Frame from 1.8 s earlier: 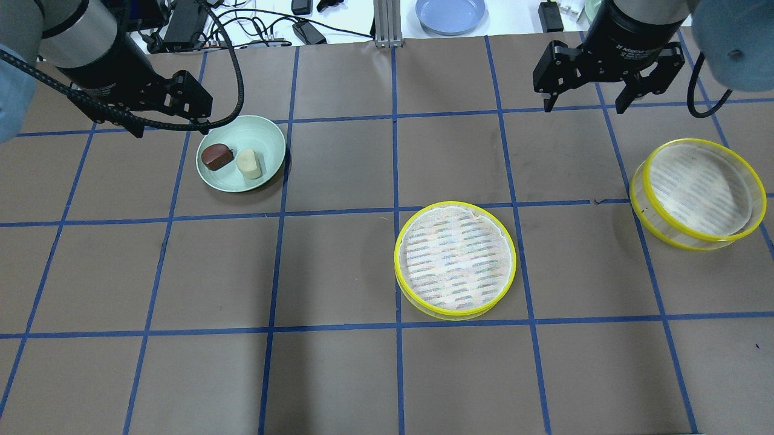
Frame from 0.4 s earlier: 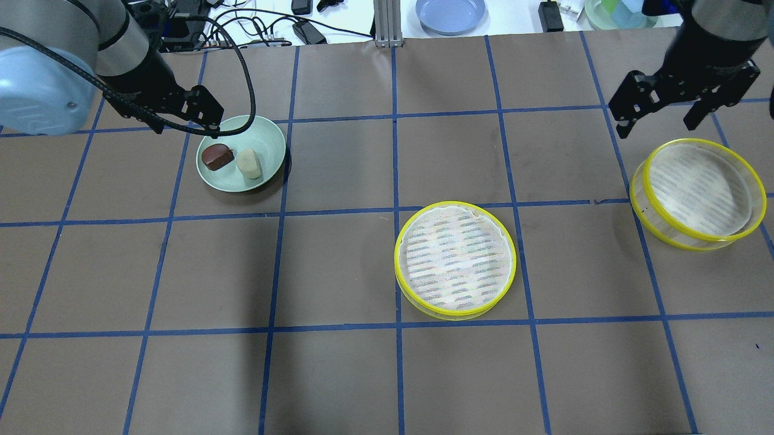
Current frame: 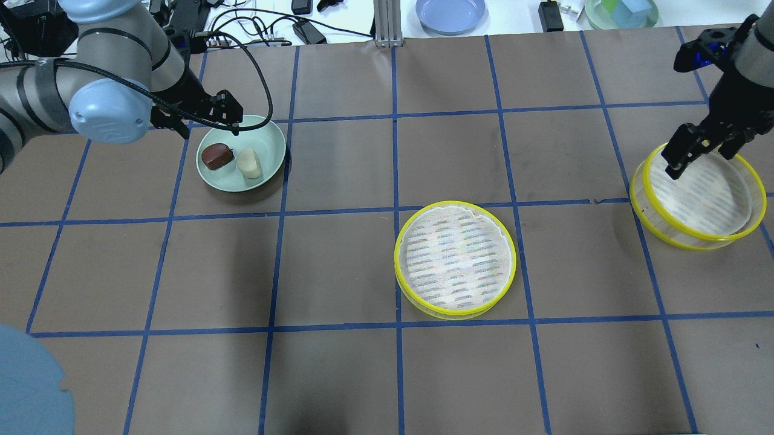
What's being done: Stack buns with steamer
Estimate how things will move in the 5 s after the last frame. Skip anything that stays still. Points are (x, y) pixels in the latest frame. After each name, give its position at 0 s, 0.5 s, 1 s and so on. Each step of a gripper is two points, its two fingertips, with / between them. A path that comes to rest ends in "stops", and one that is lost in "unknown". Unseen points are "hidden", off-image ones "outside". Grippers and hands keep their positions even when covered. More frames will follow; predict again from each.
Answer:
white bun: (248, 163) (248, 163) (248, 163) (255, 156) (269, 141) (326, 144) (403, 190) hidden (422, 245) (443, 258) (472, 260)
yellow-rimmed steamer tray: (698, 195) (698, 195) (698, 195) (698, 195) (699, 196) (701, 202) (701, 197) (671, 195) (622, 198) (572, 212) (541, 219)
robot's left gripper: (190, 136)/(236, 132) (216, 156)/(256, 145) (232, 167)/(267, 155) (246, 165)/(258, 161) (251, 140)/(256, 138) (319, 135)/(323, 134) (399, 186)/(403, 184) (419, 236)/(423, 235) (408, 255)/(425, 250) (398, 252)/(443, 239) (369, 221)/(416, 210)
robot's right gripper: (672, 175)/(722, 157) (701, 207)/(721, 176) (718, 208)/(732, 176) (741, 193)/(771, 172) (745, 190)/(765, 180) (748, 184)/(752, 183) (749, 182)/(753, 181) (726, 179)/(730, 178) (679, 187)/(684, 187) (629, 204)/(633, 204) (603, 215)/(608, 215)

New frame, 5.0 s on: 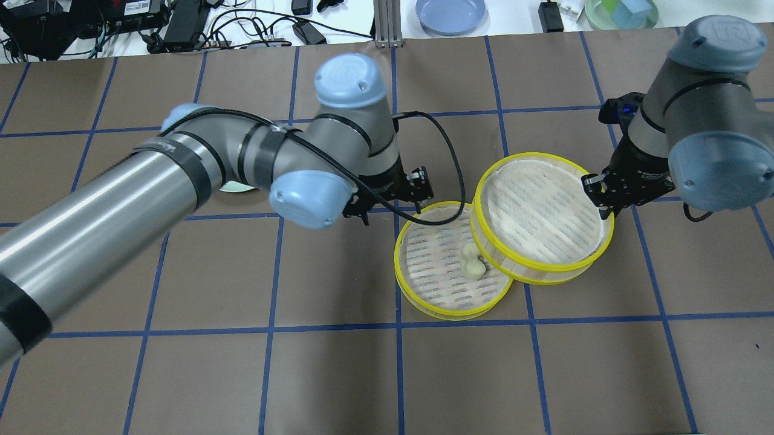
brown bun: hidden hidden (216, 156) (216, 156) (216, 156) (216, 156) (218, 147) (237, 128) (301, 131) (395, 190) (425, 235)
yellow-rimmed steamer tray: (542, 219) (492, 230) (456, 240) (455, 243) (458, 245) (459, 250) stops
robot's left gripper: (371, 222)/(418, 211) (264, 163)/(310, 163) (204, 133)/(246, 143) (201, 127)/(235, 144) (208, 138)/(239, 155) (211, 143)/(236, 158) (221, 141)/(230, 145) (239, 117)/(244, 118) (305, 122)/(311, 122) (395, 177)/(401, 175) (420, 232)/(426, 231)
robot's right gripper: (604, 215)/(609, 214) (552, 231)/(557, 232) (513, 246)/(518, 247) (515, 247)/(519, 248) (518, 251)/(523, 251) (518, 256)/(523, 256) (520, 265)/(526, 265) (500, 238)/(551, 242) (497, 157)/(559, 163) (527, 114)/(596, 113) (595, 108)/(665, 105)

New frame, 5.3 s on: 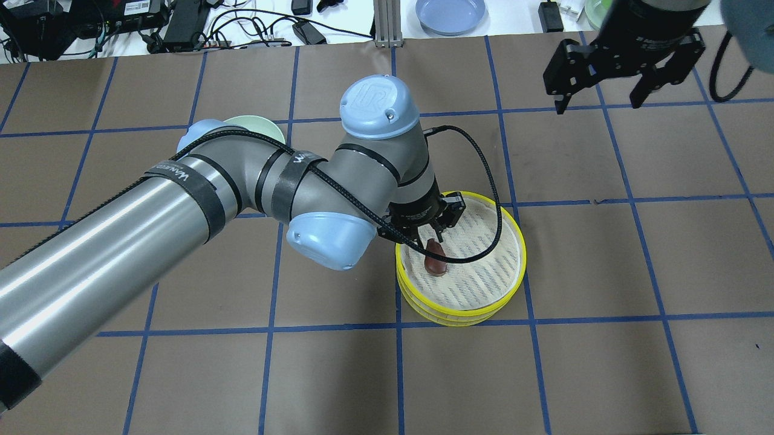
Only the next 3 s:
robot's left gripper: (425, 242)/(436, 239) (401, 229)/(448, 213) (322, 170)/(372, 156) (202, 124)/(256, 120) (148, 122)/(210, 120) (139, 129)/(203, 127) (136, 131)/(200, 130)
robot's right gripper: (563, 108)/(633, 104) (532, 111)/(599, 103) (531, 111)/(600, 107) (541, 111)/(610, 108) (567, 110)/(636, 109) (541, 118)/(609, 114) (535, 111)/(601, 105)

